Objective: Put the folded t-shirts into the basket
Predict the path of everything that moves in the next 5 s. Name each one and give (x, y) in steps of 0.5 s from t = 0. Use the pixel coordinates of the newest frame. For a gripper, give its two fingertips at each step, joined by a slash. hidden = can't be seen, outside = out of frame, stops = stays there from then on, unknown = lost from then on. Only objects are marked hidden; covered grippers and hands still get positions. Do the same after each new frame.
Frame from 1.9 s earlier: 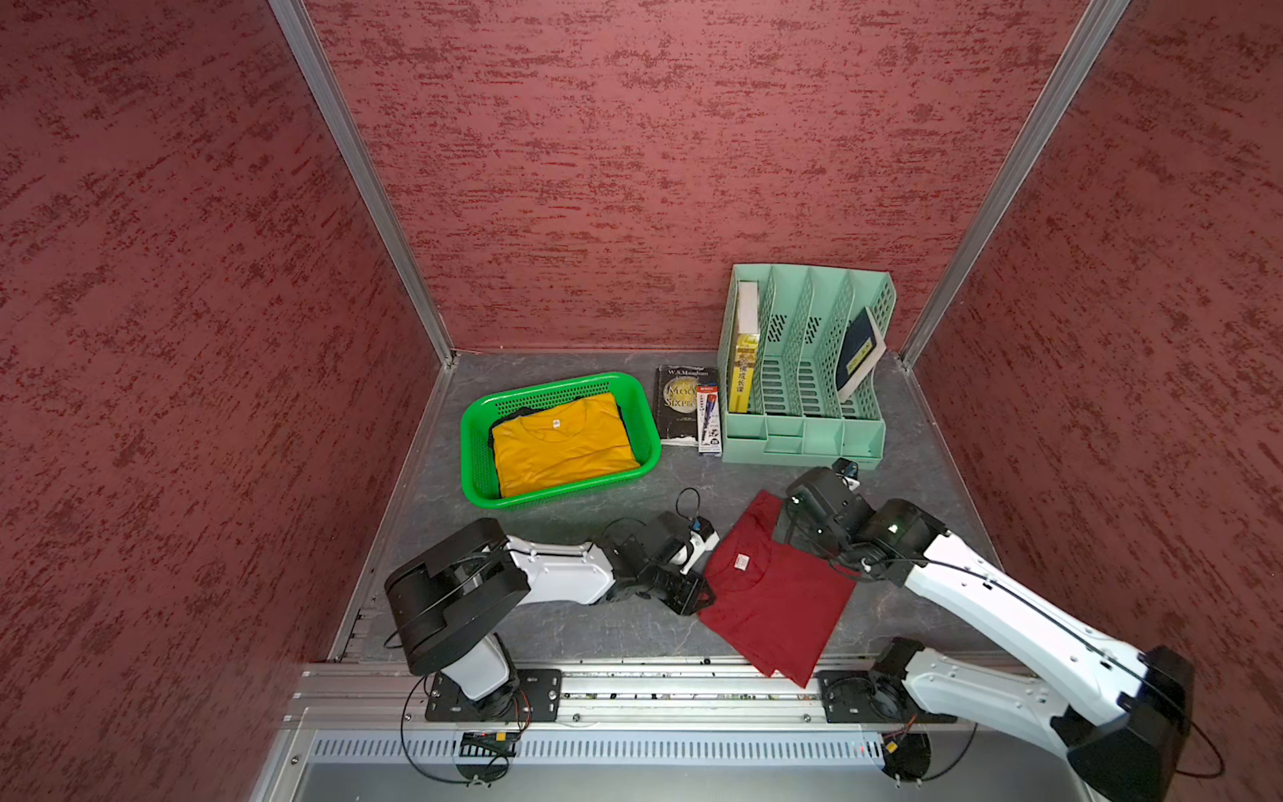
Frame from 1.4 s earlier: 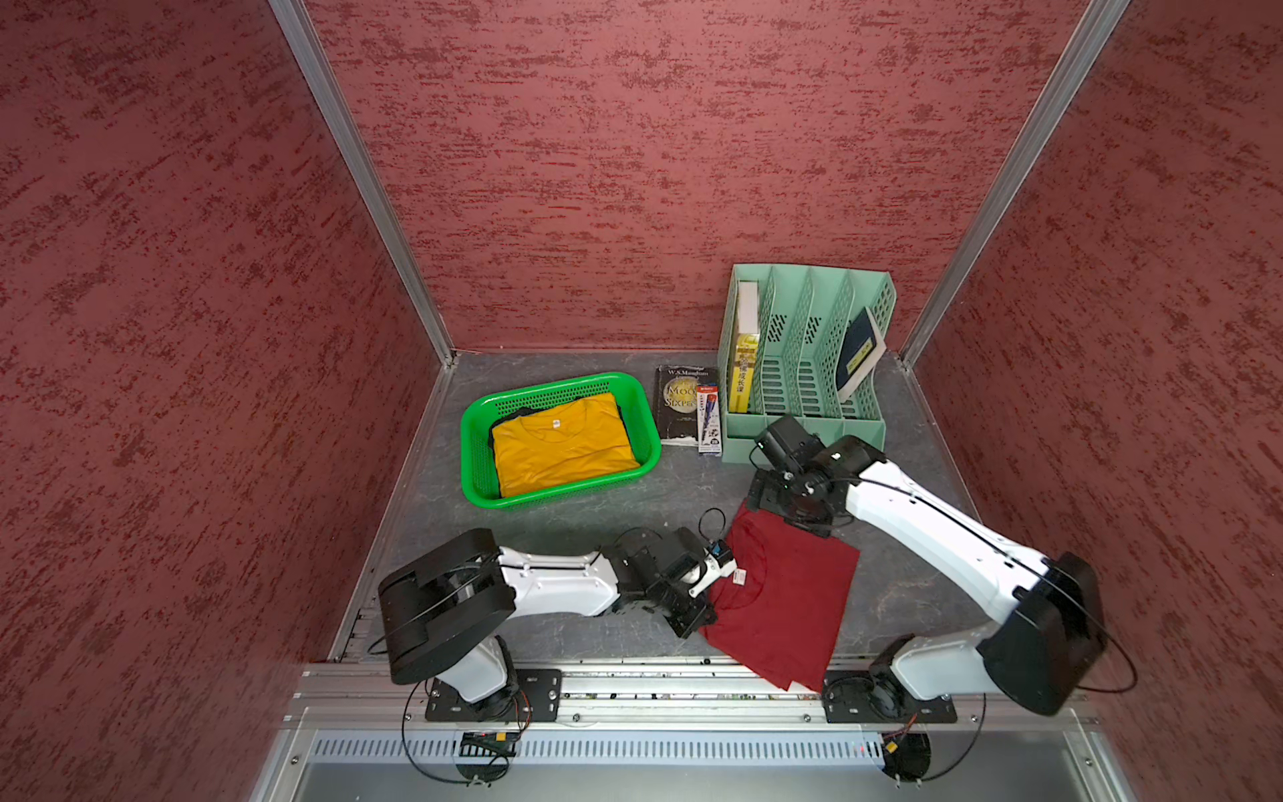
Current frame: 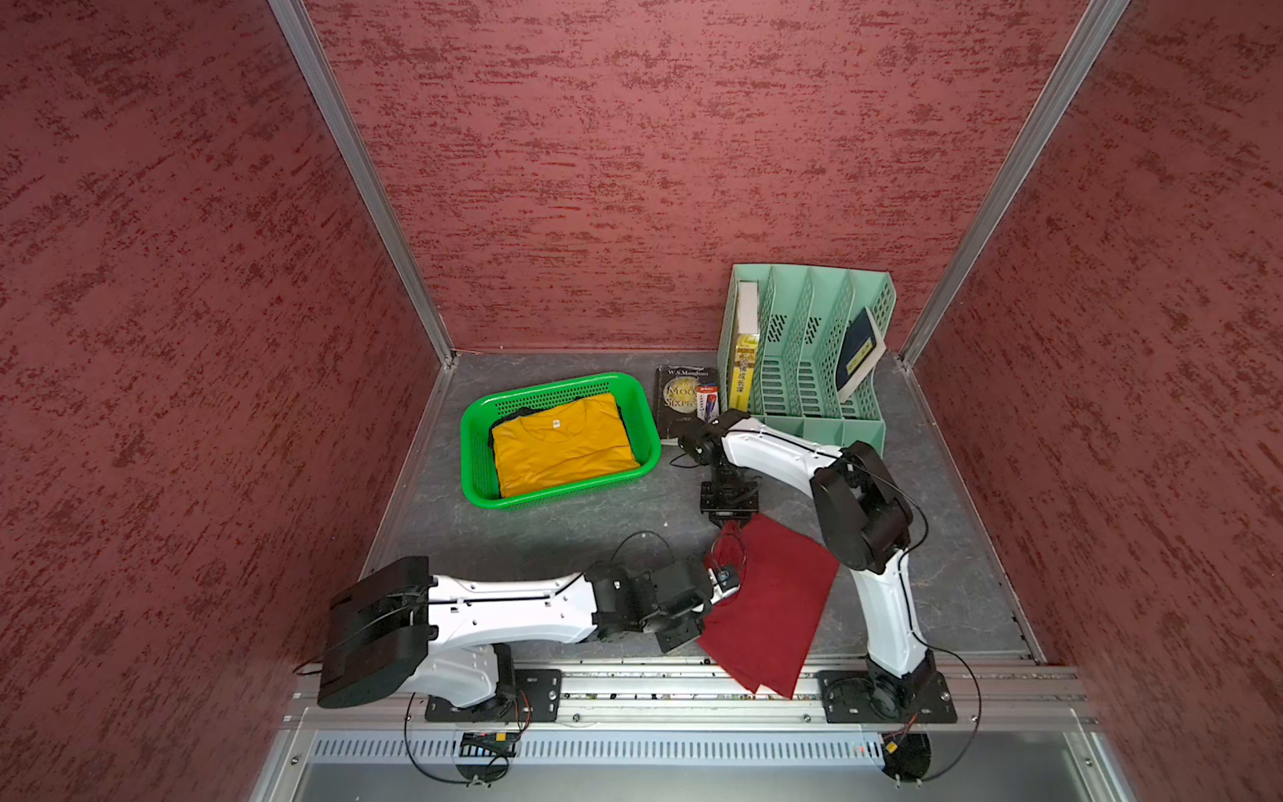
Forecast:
red folded t-shirt: (768, 601) (736, 567) (671, 496) (609, 472) (575, 472) (565, 467) (567, 447) (569, 443) (567, 445) (575, 441) (588, 447)
robot's left gripper: (694, 607)/(696, 610) (678, 564)/(680, 567) (621, 488)/(623, 491) (535, 442)/(538, 444) (500, 436)/(503, 437) (492, 427)/(495, 428) (502, 423)/(505, 424) (509, 421)/(511, 422) (509, 412)/(512, 413) (516, 404)/(519, 406) (512, 420)/(515, 421)
robot's right gripper: (726, 528)/(741, 528) (725, 490)/(729, 491) (696, 456)/(699, 458) (657, 438)/(660, 441) (619, 416)/(621, 419) (602, 402)/(604, 405) (604, 392)/(606, 395) (607, 392)/(609, 396) (611, 398)/(612, 401) (628, 368)/(629, 371) (628, 394)/(629, 398)

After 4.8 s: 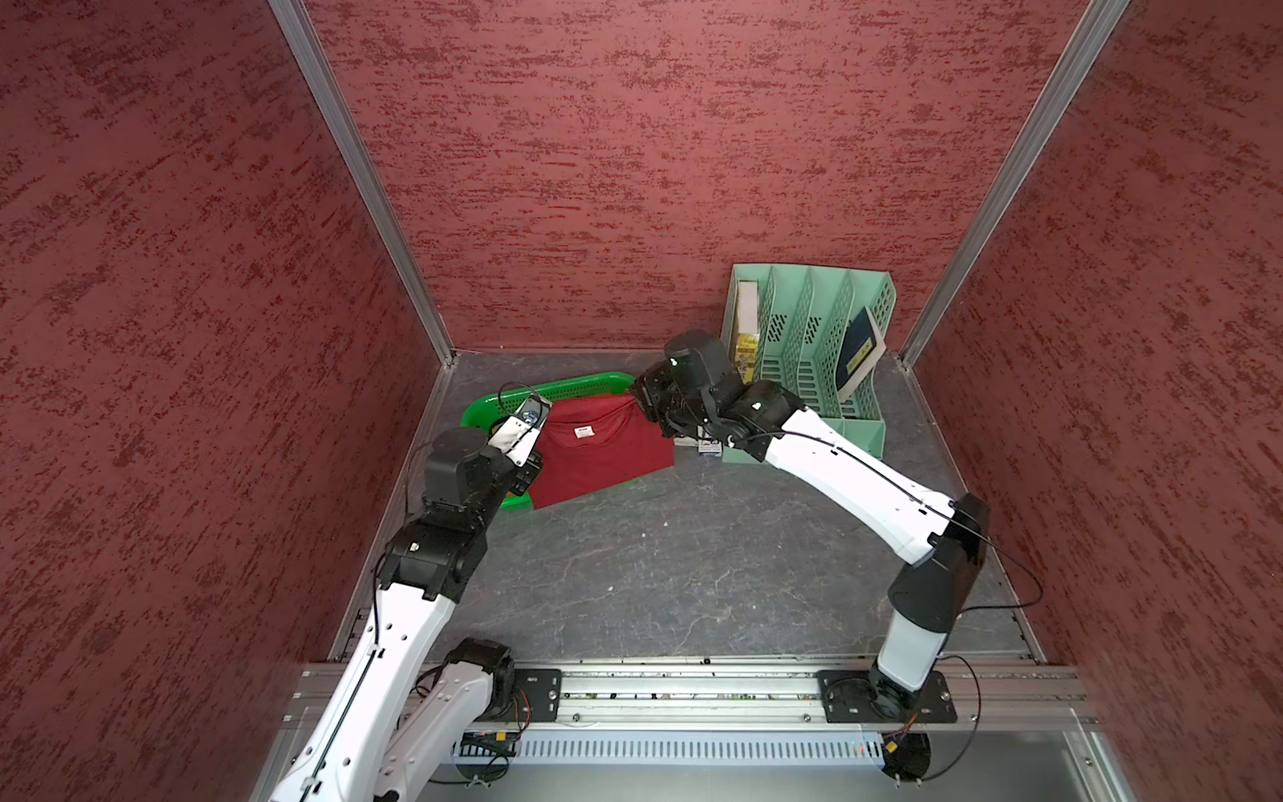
red folded t-shirt: (593, 447) (580, 446) (567, 445) (579, 465) (573, 472) (579, 476) (583, 482) (576, 473) (569, 471) (565, 458) (565, 449)
robot's left gripper: (522, 422)/(524, 424) (507, 421)/(510, 423) (513, 423)/(516, 425) (511, 450)/(514, 452) (509, 455)/(513, 457) (511, 455)/(514, 457) (514, 456)/(516, 457) (502, 436)/(504, 437) (500, 430)/(503, 431) stops
robot's right gripper: (632, 387)/(633, 391) (613, 396)/(615, 399) (614, 401)/(615, 404) (625, 419)/(627, 422) (622, 424)/(624, 427) (623, 427)/(625, 431) (619, 435)/(621, 439) (606, 413)/(607, 417) (602, 413)/(604, 416) (604, 414)/(605, 417) (603, 400)/(604, 403)

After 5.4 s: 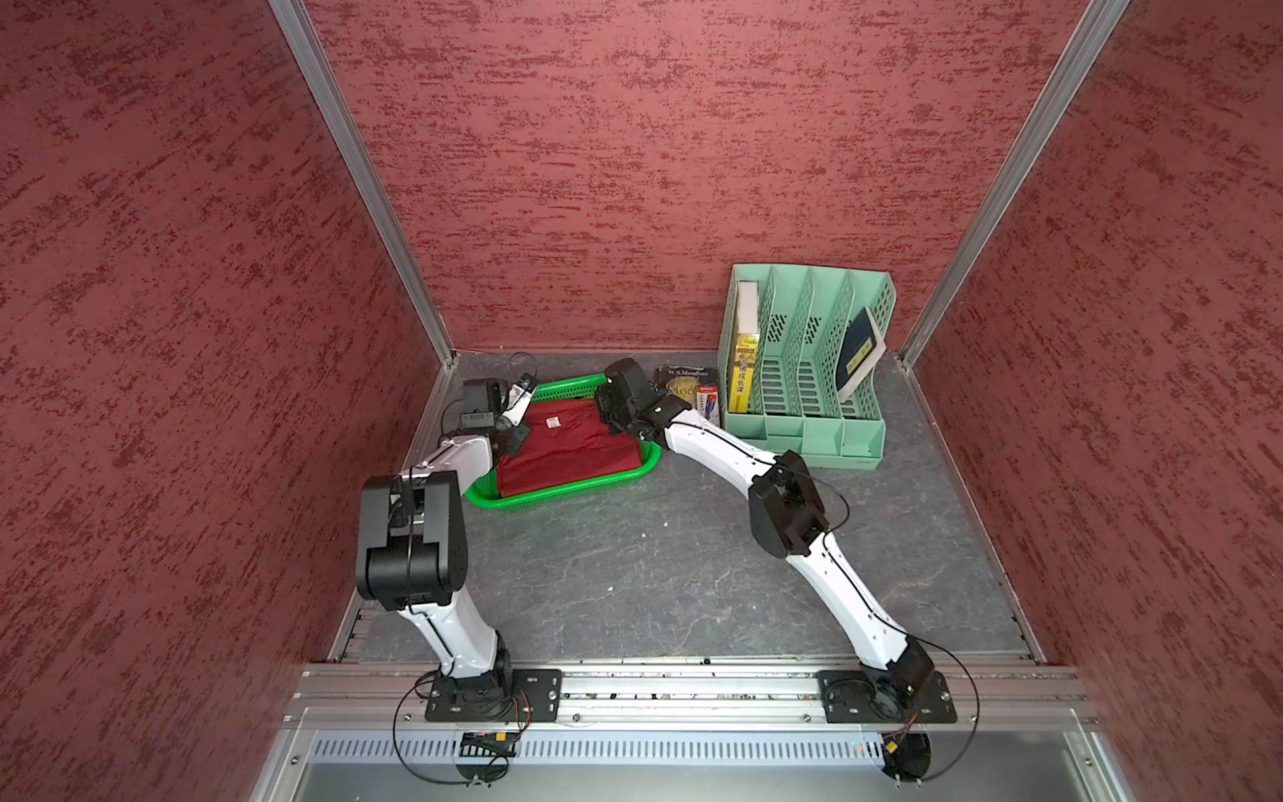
red folded t-shirt: (567, 445) (567, 443) (565, 443) (565, 443) (565, 444) (565, 445) (567, 444) (571, 443) (563, 443) (605, 479) (661, 529)
green plastic basket: (559, 439) (559, 439) (559, 439) (559, 439) (559, 440) (559, 443) (560, 444) (561, 443) (559, 441) (600, 477) (655, 525)
robot's left gripper: (506, 419)/(509, 421) (466, 390)/(504, 405) (443, 405)/(500, 395) (494, 452)/(538, 436) (532, 471)/(567, 462) (528, 480)/(560, 470) (527, 450)/(577, 445) (523, 464)/(576, 458) (505, 465)/(558, 453) (504, 472)/(556, 460) (503, 475)/(555, 462)
robot's right gripper: (601, 393)/(602, 399) (602, 382)/(609, 405) (612, 364)/(633, 384) (643, 443)/(675, 442) (627, 458)/(671, 455) (632, 468)/(676, 467) (649, 444)/(697, 444) (667, 458)/(713, 446) (634, 454)/(666, 456) (681, 494)/(691, 497) (756, 553)/(765, 557)

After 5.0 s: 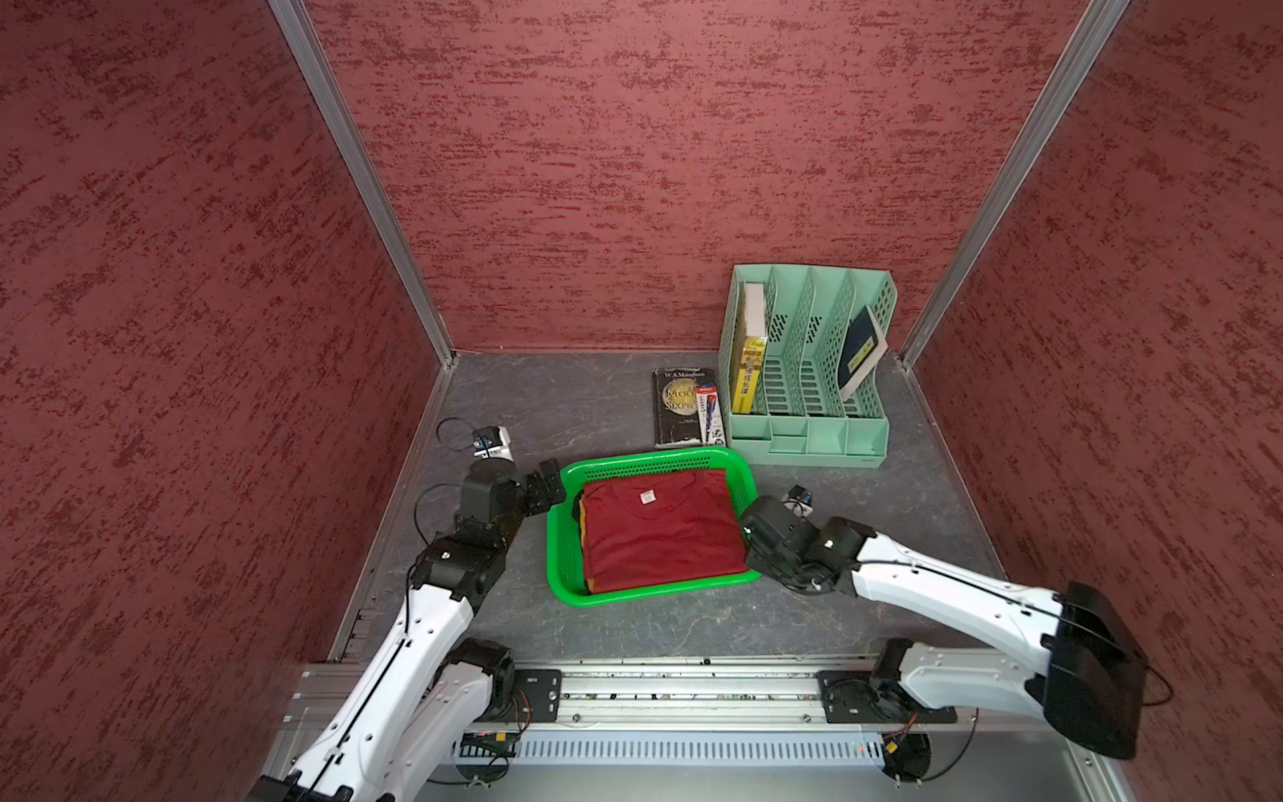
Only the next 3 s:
red folded t-shirt: (662, 529) (708, 529) stops
green plastic basket: (655, 525) (704, 525) stops
yellow folded t-shirt: (655, 531) (702, 531) stops
robot's left gripper: (503, 475)/(555, 462) (511, 483)/(558, 471) (521, 463)/(567, 467) (507, 448)/(553, 448) stops
robot's right gripper: (756, 553)/(765, 557) (790, 531)/(837, 549) (810, 495)/(865, 494) (822, 462)/(871, 464) (819, 444)/(866, 446) (818, 445)/(865, 447) unknown

